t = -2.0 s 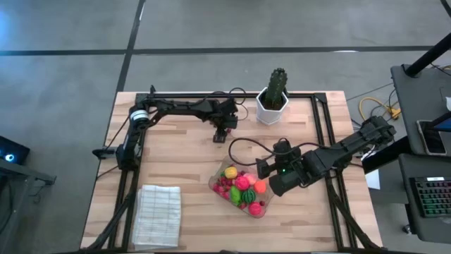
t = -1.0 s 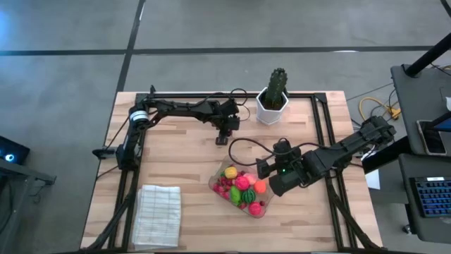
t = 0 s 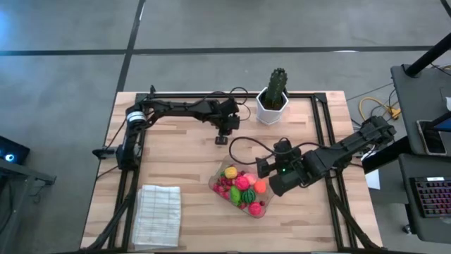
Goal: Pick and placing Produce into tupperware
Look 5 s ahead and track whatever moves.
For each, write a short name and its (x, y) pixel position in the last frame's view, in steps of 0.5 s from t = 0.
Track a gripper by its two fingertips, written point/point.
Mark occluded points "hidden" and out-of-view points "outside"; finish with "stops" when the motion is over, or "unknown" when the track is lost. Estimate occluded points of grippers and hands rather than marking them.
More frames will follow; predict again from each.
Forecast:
robot's left gripper: (231, 130)/(231, 132) (234, 128)/(234, 130) (237, 163)/(236, 165) (239, 169)/(240, 171) (232, 172)/(236, 174) (246, 172)/(250, 179) (248, 180)/(247, 190) (216, 156)/(211, 164) (187, 136)/(185, 144) (185, 129)/(183, 136) (186, 132)/(184, 140)
robot's right gripper: (257, 158)/(272, 153) (269, 132)/(284, 129) (279, 135)/(294, 130) (286, 163)/(297, 150) (289, 166)/(299, 151) (287, 163)/(298, 149) (283, 191)/(283, 174) (307, 163)/(301, 150) (313, 153)/(305, 139) (295, 160)/(290, 147) (284, 149)/(279, 138)

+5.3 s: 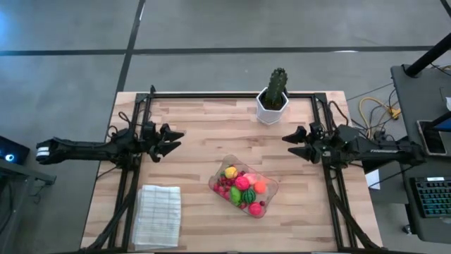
robot's left gripper: (184, 135)/(181, 142) (184, 136)/(183, 142) (184, 137)/(183, 143) (184, 137)/(183, 143) (186, 140)/(186, 146) (187, 141)/(187, 147) (189, 144)/(190, 149) (189, 148)/(191, 154) (187, 152)/(191, 158) (186, 155)/(190, 161) (192, 152)/(195, 158)

